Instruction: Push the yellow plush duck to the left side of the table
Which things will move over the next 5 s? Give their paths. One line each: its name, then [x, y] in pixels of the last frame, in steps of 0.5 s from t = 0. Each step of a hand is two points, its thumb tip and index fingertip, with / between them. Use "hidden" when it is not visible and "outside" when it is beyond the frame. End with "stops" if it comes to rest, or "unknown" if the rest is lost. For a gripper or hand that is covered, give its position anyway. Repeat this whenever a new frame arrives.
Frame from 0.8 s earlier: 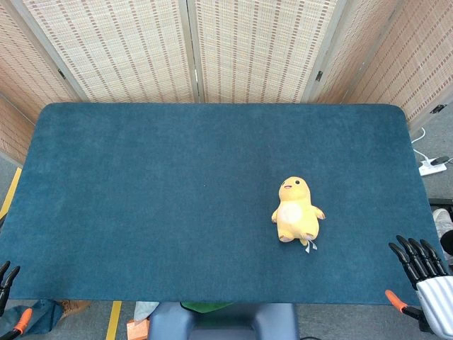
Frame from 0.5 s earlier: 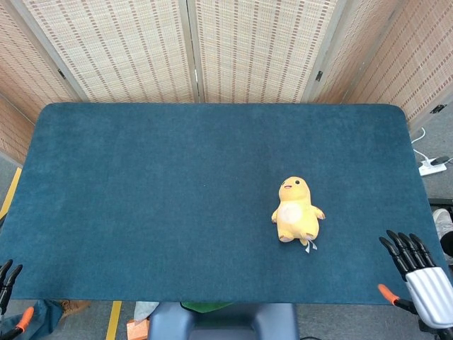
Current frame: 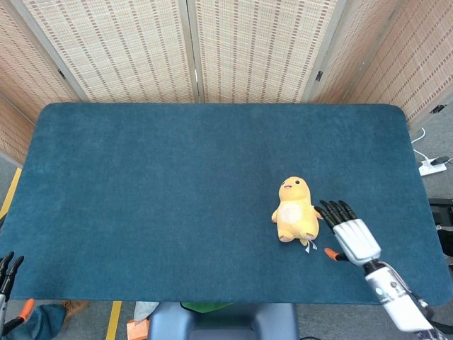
yellow plush duck: [296, 211] [294, 210] [234, 232] [217, 241] [207, 246] [207, 246] [207, 246] [208, 247] [183, 243] [140, 239] [124, 242]
left robot hand: [32, 300]/[23, 257] [28, 297]/[18, 254] [29, 297]/[18, 253] [34, 297]/[25, 253] [55, 296]/[52, 252] [113, 296]/[126, 254] [174, 288]/[200, 251] [202, 277]/[226, 249] [185, 268]/[203, 244] [145, 262]/[159, 237] [125, 267]/[139, 235]
right robot hand: [326, 250]/[316, 208] [304, 239]/[290, 202] [245, 254]/[229, 229] [236, 262]/[214, 231] [269, 271]/[251, 232] [345, 277]/[342, 231] [369, 276]/[373, 227] [381, 274]/[391, 224] [383, 274]/[393, 225] [376, 274]/[384, 225] [370, 274]/[377, 226]

